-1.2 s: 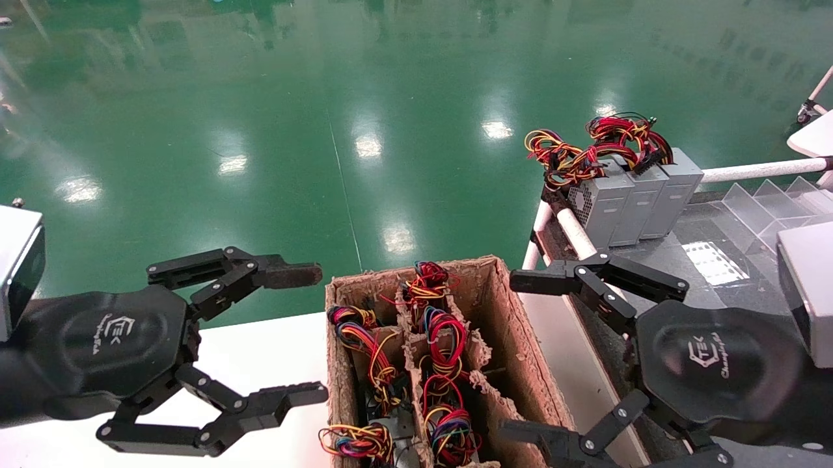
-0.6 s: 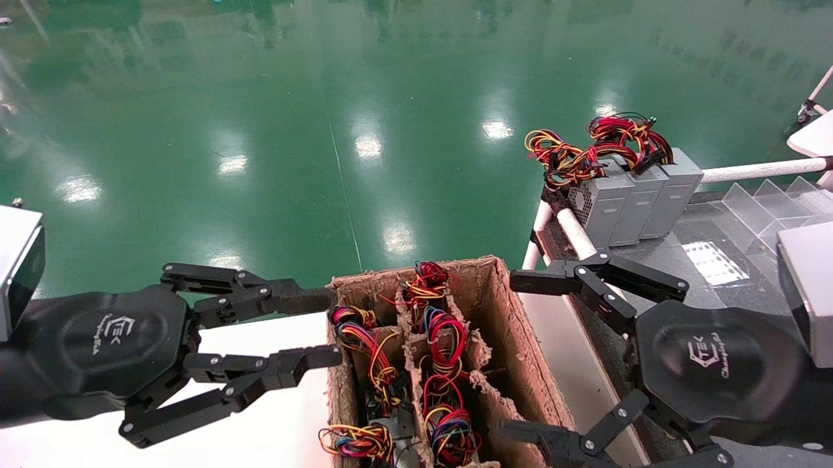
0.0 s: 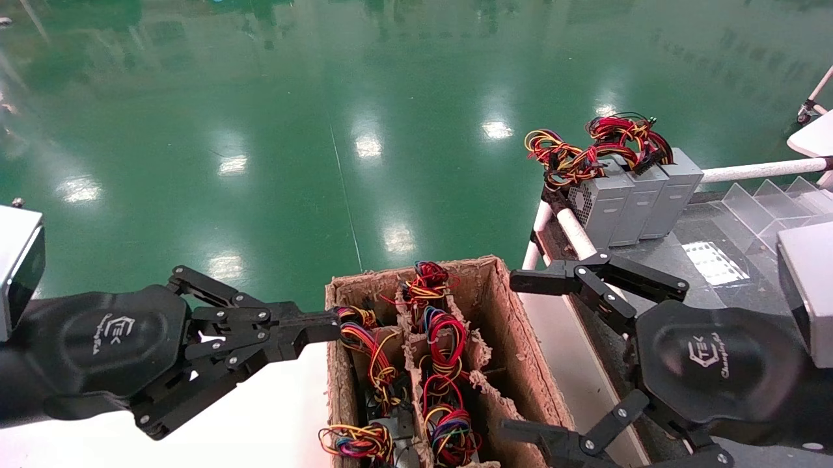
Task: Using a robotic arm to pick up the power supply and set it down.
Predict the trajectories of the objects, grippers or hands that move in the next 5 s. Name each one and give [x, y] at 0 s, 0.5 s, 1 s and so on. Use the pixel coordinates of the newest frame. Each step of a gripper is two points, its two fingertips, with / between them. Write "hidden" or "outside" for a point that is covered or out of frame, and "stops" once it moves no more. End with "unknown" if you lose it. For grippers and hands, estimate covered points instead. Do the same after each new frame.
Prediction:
grey power supply with coloured cables: [450, 442] [450, 442] [450, 442] [450, 442] [450, 442] [450, 442] [450, 442] [436, 441] [401, 439] [454, 400] [592, 288]
robot's left gripper: [341, 334]/[341, 317] [341, 330]/[341, 321] [339, 346]/[339, 307] [328, 379]/[328, 282] [315, 401]/[317, 269] stops
robot's right gripper: [502, 426]/[509, 308] [502, 424]/[509, 308] [483, 430]/[493, 337] outside/[418, 428] outside outside outside outside [374, 418]/[376, 408] [466, 279]/[468, 271] [639, 145]/[642, 140]

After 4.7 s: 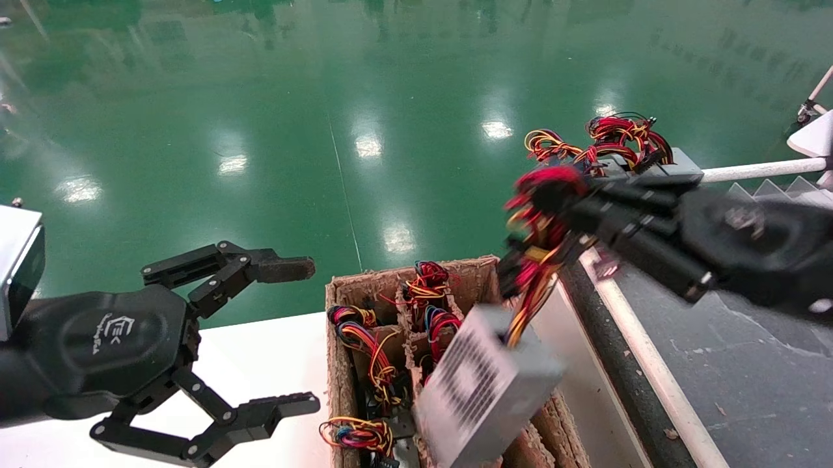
grey power supply with coloured cables: [497, 360] [656, 239] [761, 321] [708, 289] [662, 261] [646, 244] [635, 231] [619, 216] [616, 213] [621, 217] [609, 220]
robot's right gripper: [530, 214]/[532, 207] [717, 122]/[720, 118] [812, 175]/[816, 171] [743, 198]/[746, 194] [669, 163]/[672, 160] [650, 131]/[653, 129] [625, 112]/[629, 109] [610, 109]/[614, 106] [615, 112]/[620, 109] [611, 122]/[626, 113] [608, 136]/[638, 118]

